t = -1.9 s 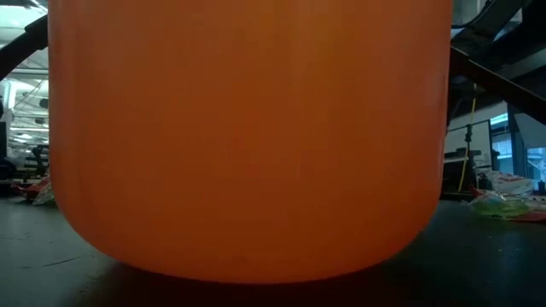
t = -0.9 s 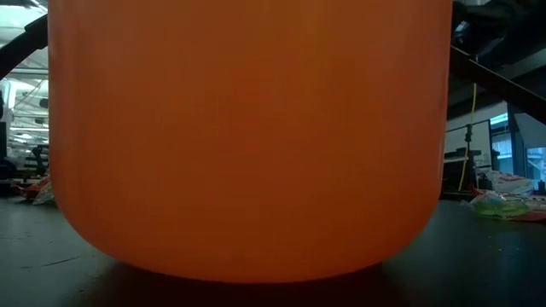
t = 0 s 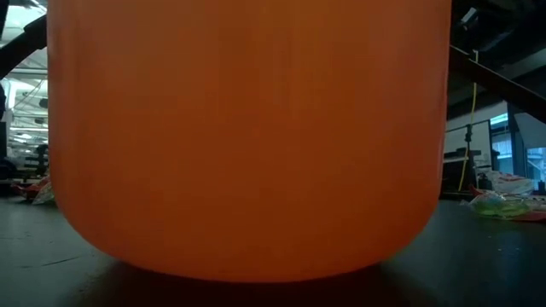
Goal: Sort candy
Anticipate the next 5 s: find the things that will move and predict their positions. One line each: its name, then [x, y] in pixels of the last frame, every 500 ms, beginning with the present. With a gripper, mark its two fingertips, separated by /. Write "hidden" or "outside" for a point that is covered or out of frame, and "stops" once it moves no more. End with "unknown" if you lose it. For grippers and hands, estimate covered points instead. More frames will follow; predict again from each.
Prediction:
left gripper: outside outside outside outside outside outside outside outside [62, 151]/[91, 151] [54, 176]/[81, 176] [54, 191]/[71, 191]

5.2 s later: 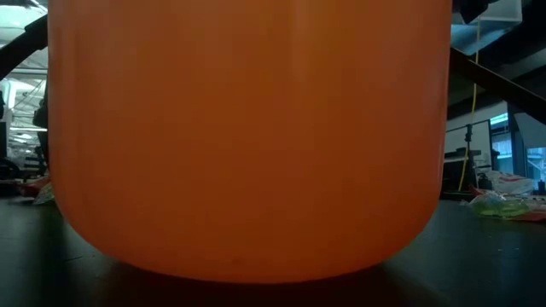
left gripper: [56, 192]/[65, 192] [73, 175]/[80, 175] outside outside outside outside outside outside outside outside outside

